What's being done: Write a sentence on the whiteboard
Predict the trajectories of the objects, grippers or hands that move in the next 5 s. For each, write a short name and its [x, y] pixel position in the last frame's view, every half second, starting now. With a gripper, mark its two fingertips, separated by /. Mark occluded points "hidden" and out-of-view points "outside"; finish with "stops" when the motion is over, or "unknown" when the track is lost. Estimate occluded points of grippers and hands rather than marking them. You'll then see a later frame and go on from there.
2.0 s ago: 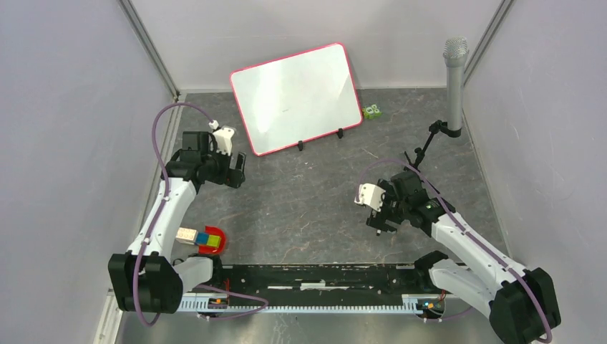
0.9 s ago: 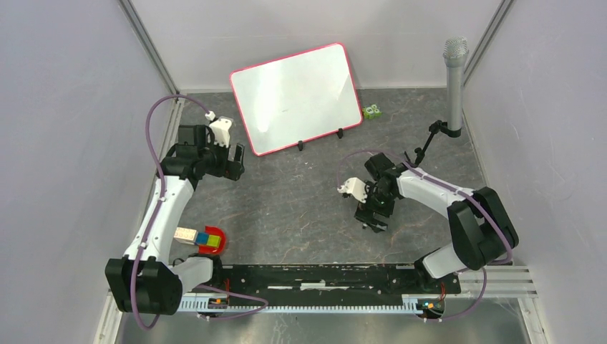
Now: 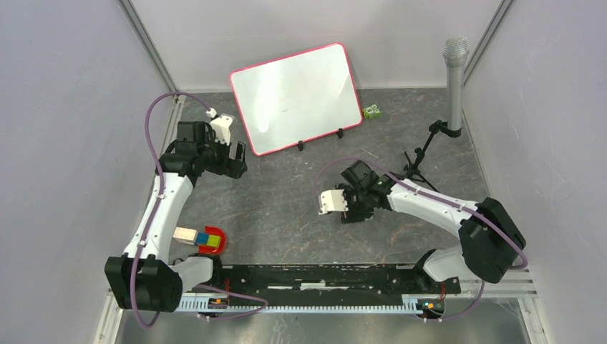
white marker pen: hidden hidden hidden [305, 122] [298, 131] [294, 135] [290, 162] [297, 178] [297, 178] [302, 175] [311, 159]
black marker cap: hidden hidden hidden [304, 139] [293, 148] [287, 151] [277, 174] [282, 186] [282, 186] [284, 187] hidden
robot's left gripper: [222, 160]/[246, 168] [224, 161]/[247, 169] [222, 146]/[245, 151] [257, 155]/[269, 159] [289, 156]/[297, 164] [292, 161]/[292, 162] [279, 180]/[279, 180] [283, 193]/[283, 193] [284, 192]/[284, 193] [286, 194]/[286, 194] [281, 192]/[281, 193]
robot's right gripper: [359, 214]/[355, 194] [358, 215]/[355, 212] [312, 178]/[312, 178] [305, 113]/[305, 113] [300, 123]/[300, 123] [295, 134]/[304, 128] [299, 176]/[302, 161] [296, 183]/[298, 171] [295, 183]/[296, 177] [295, 184]/[295, 182] [303, 173]/[303, 172]

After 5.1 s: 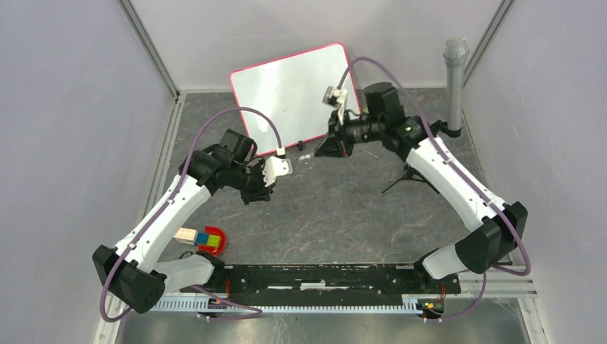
red-framed whiteboard: [297, 98] [297, 98] [297, 98] [297, 98] [297, 98] [297, 98] [297, 98] [297, 98] [295, 107] [293, 124] [301, 152]
white marker pen: [314, 155] [323, 150] [330, 174] [334, 181] [337, 178] [349, 177] [362, 184] [365, 183] [365, 181] [364, 178] [368, 177]
robot's left gripper: [270, 197]/[270, 197] [219, 170]/[219, 170] [208, 184]/[208, 184] [207, 197]/[213, 201] [206, 190]/[217, 197] [264, 143]/[265, 161] [300, 154]/[291, 163] [306, 147]/[298, 152] [302, 151]/[299, 153] [299, 172]/[296, 173] [308, 213]/[305, 214]
robot's right gripper: [314, 153]/[314, 152] [325, 151]/[325, 150] [332, 172]/[333, 171] [335, 179]/[336, 177] [336, 177]/[336, 176] [349, 179]/[350, 178] [359, 184]/[360, 182] [362, 182]/[363, 181] [362, 182]/[363, 181] [362, 178]/[363, 176] [365, 176]/[366, 174]

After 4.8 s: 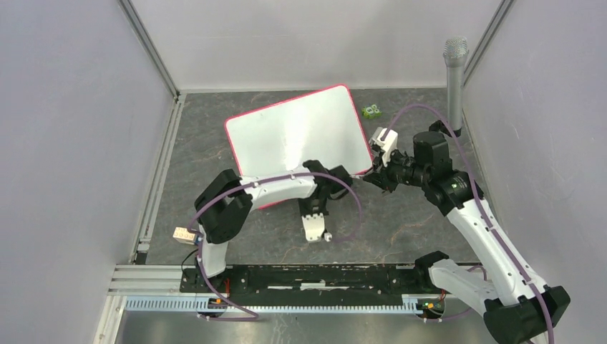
red-framed whiteboard: [300, 146] [304, 165] [310, 183] [310, 183] [310, 183] [310, 183] [310, 183] [314, 180] stops
white marker pen: [367, 177] [371, 177] [375, 178] [373, 176] [361, 173] [357, 175] [357, 178] [357, 178] [356, 179] [339, 179] [317, 179]
robot's left gripper: [306, 200]/[304, 200] [315, 231]/[312, 232] [329, 239]/[315, 248] [322, 245]/[301, 263] [280, 162]/[287, 187] [265, 138]/[278, 148] [283, 146]/[287, 148] [295, 146]/[295, 146] [298, 145]/[299, 146] [271, 138]/[283, 142] [249, 154]/[260, 156]
robot's right gripper: [364, 176]/[365, 174] [370, 177]/[371, 175] [375, 176]/[376, 175] [373, 174]/[374, 172] [362, 172]/[363, 170] [357, 174]/[357, 173] [358, 176]/[359, 174] [358, 176]/[359, 175] [357, 177]/[358, 175] [352, 179]/[353, 178] [320, 179]/[320, 177]

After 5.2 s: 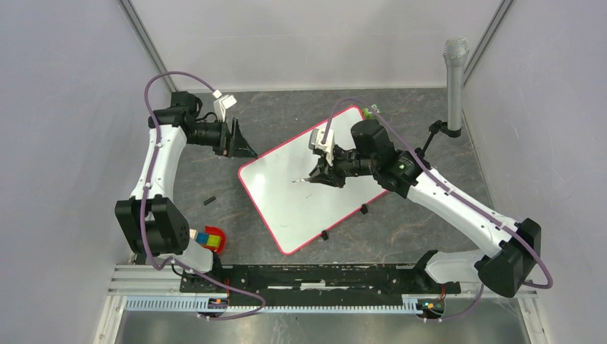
white marker pen: [307, 180] [298, 181] [289, 180] [280, 178] [271, 174] [271, 175] [270, 172] [270, 180] [275, 186] stops
robot's left gripper: [248, 154]/[257, 156] [252, 155]/[258, 156] [257, 157]/[262, 158] [259, 158]/[262, 159] [265, 163]/[266, 163] stops
robot's right gripper: [309, 178]/[310, 176] [300, 179]/[300, 177] [297, 182]/[297, 180] [282, 176]/[282, 175] [272, 174]/[272, 172] [271, 174]/[271, 172] [270, 170]/[270, 168] [268, 177]/[269, 175] [276, 182]/[277, 180] [278, 191]/[279, 189] [273, 185]/[273, 183]

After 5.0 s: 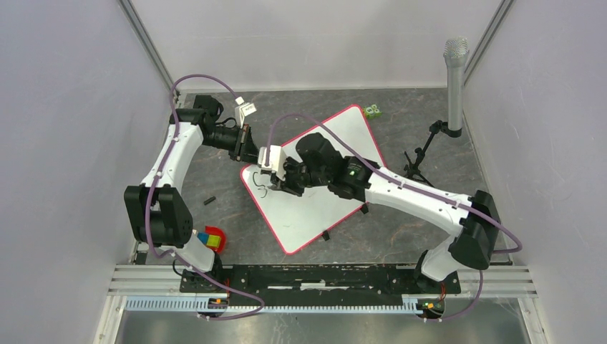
white marker pen: [274, 187] [280, 178] [282, 184] [285, 181] [287, 175] [290, 180] [292, 173] [297, 176] [297, 173] stops
robot's right gripper: [272, 185]/[273, 183] [280, 176]/[280, 174] [283, 183]/[284, 182] [284, 181]/[284, 180] [286, 172]/[287, 170] [290, 179]/[290, 177] [288, 168]/[288, 166] [295, 178]/[295, 176] [297, 166]/[297, 164] stops

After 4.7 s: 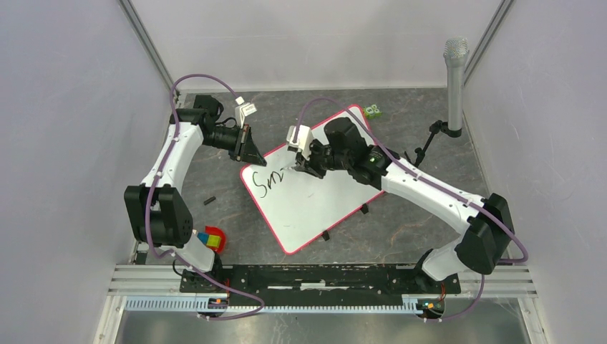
white marker pen: [297, 167] [298, 169] [302, 169] [296, 162] [302, 156] [308, 157] [311, 169] [312, 165] [310, 166] [311, 158] [311, 163]
robot's right gripper: [297, 165]/[297, 163] [298, 168]/[298, 166] [301, 169]/[301, 167] [293, 158]/[293, 156] [295, 158]/[296, 156] [301, 151]/[302, 149] [308, 169]/[308, 167] [310, 164]/[311, 162] stops

